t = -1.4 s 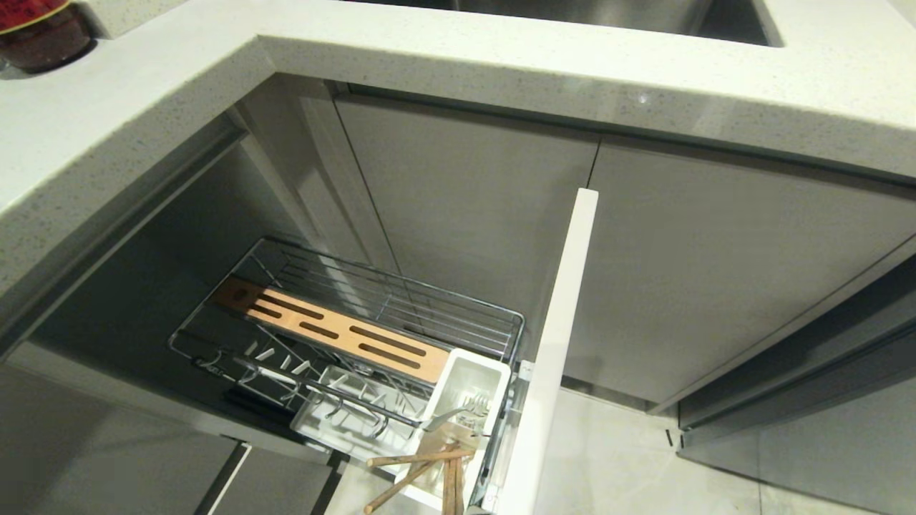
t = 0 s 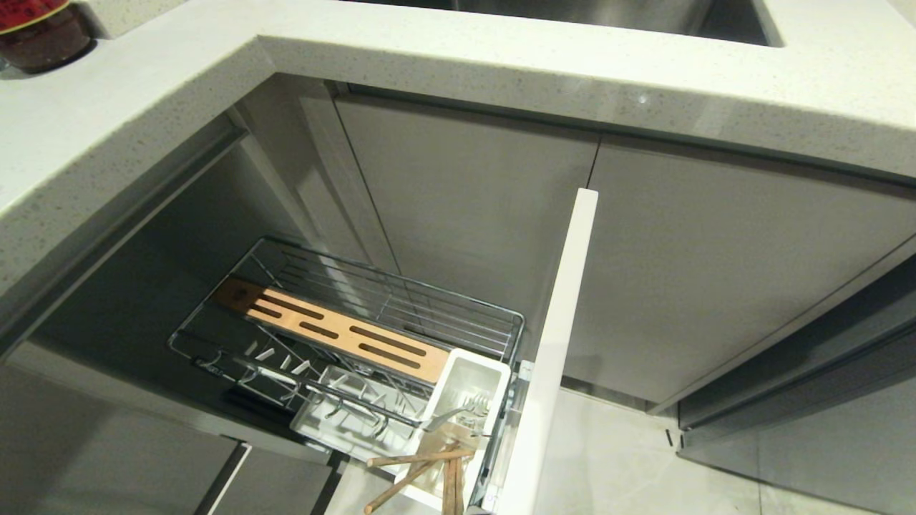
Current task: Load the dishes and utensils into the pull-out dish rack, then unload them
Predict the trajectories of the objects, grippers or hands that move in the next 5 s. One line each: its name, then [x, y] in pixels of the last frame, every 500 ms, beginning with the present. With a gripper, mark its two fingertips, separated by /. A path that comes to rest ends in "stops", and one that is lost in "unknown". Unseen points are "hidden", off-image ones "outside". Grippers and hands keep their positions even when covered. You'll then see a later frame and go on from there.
robot's left gripper: outside outside outside outside outside outside [266, 231]/[268, 230] [371, 366]/[372, 366] [376, 395]/[423, 443] [370, 405]/[422, 494] [387, 400]/[434, 495]

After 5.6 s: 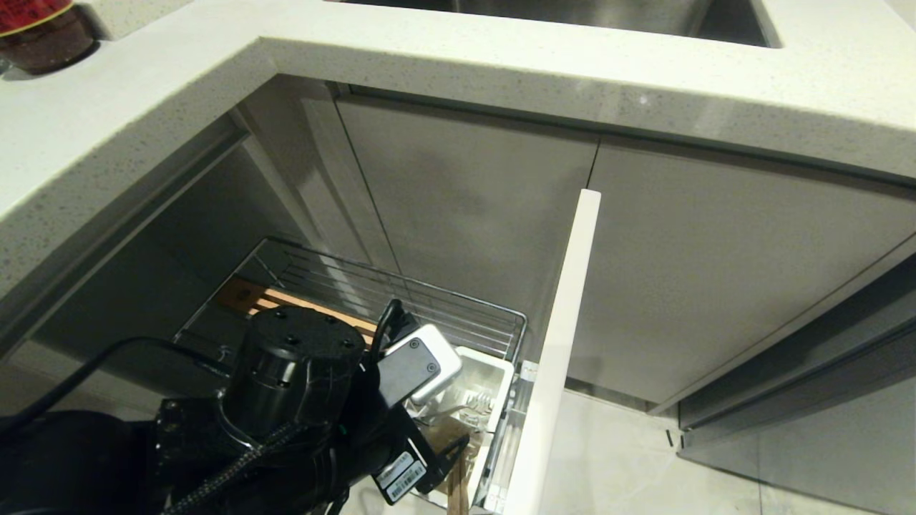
metal fork: [441, 418] [441, 418] [441, 418] [441, 418] [441, 418] [441, 418] [441, 418] [440, 418] [437, 415] [420, 398] [389, 369]
wooden chopstick: [421, 459] [422, 459] [425, 466] [428, 472] [430, 475] [434, 478] [433, 477] [428, 474] [424, 472] [413, 468] [392, 463]
wooden chopstick: [409, 478] [409, 478] [416, 480] [422, 483] [427, 484] [432, 486] [432, 485] [427, 483] [424, 479] [413, 473] [395, 466]
pull-out wire dish rack: [394, 369] [394, 369] [394, 369] [394, 369] [394, 369] [394, 369] [394, 369] [393, 369] [392, 368] [387, 367] [371, 363]
robot's left gripper: [404, 362]/[457, 441] [403, 380]/[452, 462] [381, 375]/[430, 463] [380, 363]/[434, 454] [393, 376]/[442, 466] [398, 380]/[445, 467] [400, 385]/[443, 465] [419, 417]/[426, 429] [422, 420]/[423, 423] [408, 397]/[410, 400] [386, 370]/[387, 372]

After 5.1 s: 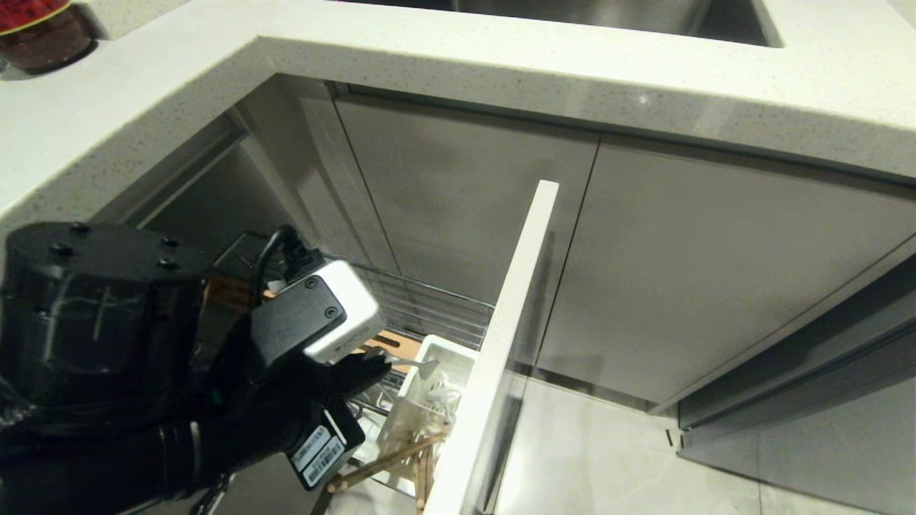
metal fork: [381, 360] [369, 355] [348, 350] [309, 306] [239, 215] [107, 54] hidden hidden hidden hidden hidden
wooden chopstick: [385, 462] [381, 461] [378, 461] [371, 461] [366, 461] [367, 461] [371, 460] [374, 460] stops
robot's left gripper: [378, 367]/[379, 369] [364, 360]/[365, 362] [341, 358]/[343, 359] [292, 315]/[293, 316] [150, 203]/[151, 205] outside outside outside outside outside outside

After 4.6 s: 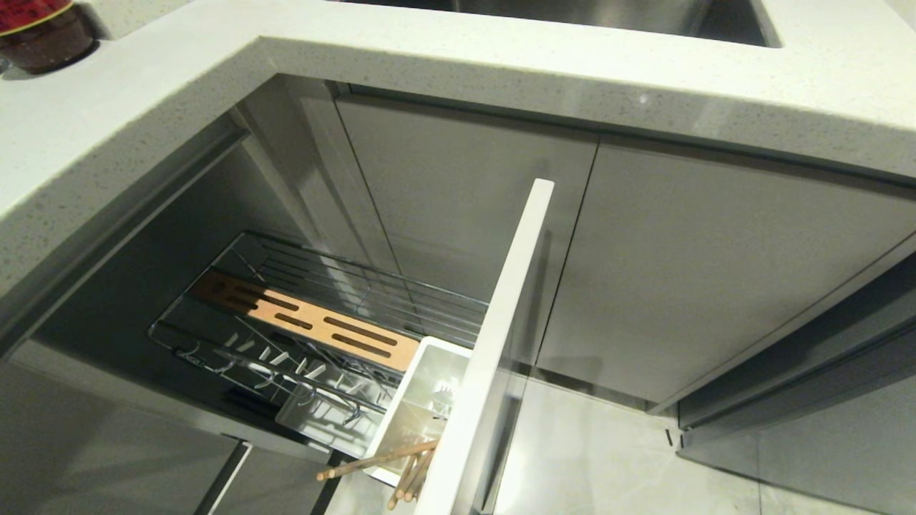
robot's left gripper: outside outside outside outside outside outside outside outside [185, 146]/[186, 145] [253, 255]/[254, 255] [258, 357]/[273, 361]

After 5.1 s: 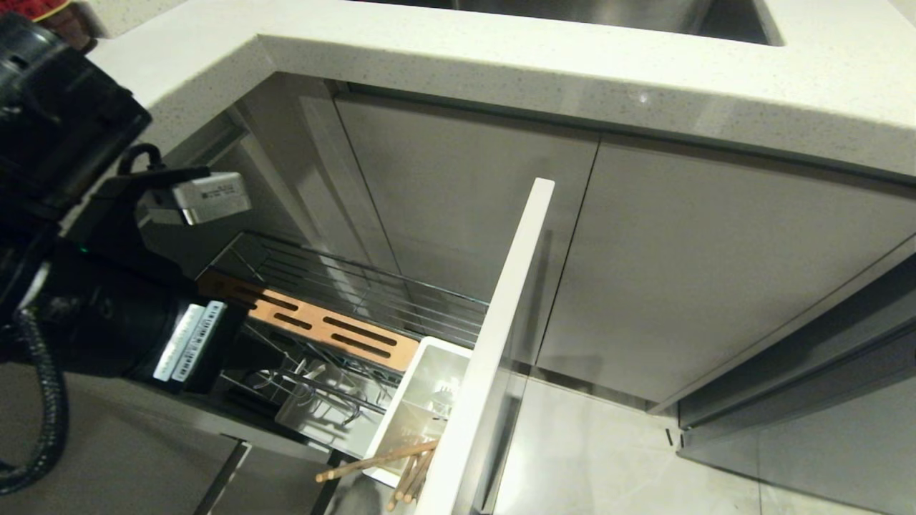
wooden chopstick: [378, 459] [378, 459] [378, 459] [378, 459] [378, 459] [378, 459] [378, 459] [375, 461] [357, 465] [315, 458] [258, 425]
wooden chopstick: [384, 461] [384, 461] [384, 461] [384, 461] [384, 461] [384, 461] [384, 461] [381, 462] [362, 467] [321, 461] [264, 431]
robot's left gripper: [259, 362]/[283, 370] [275, 407]/[338, 434] [293, 445]/[367, 482] [294, 463]/[369, 511] [306, 476]/outside [317, 479]/outside [334, 490]/[373, 514] [349, 499]/[354, 503] [322, 511]/outside outside [181, 510]/outside

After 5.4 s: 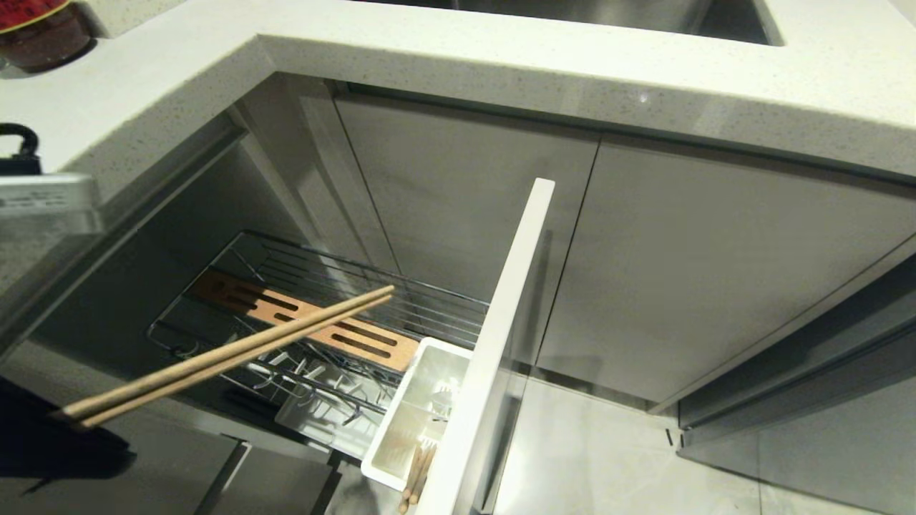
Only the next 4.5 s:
wooden chopstick: [193, 366] [115, 183] hidden hidden hidden hidden hidden hidden hidden hidden
wooden chopstick: [202, 375] [126, 196] hidden hidden hidden hidden hidden hidden hidden hidden
robot's left gripper: [101, 468]/[104, 477] outside outside outside outside outside outside outside outside outside

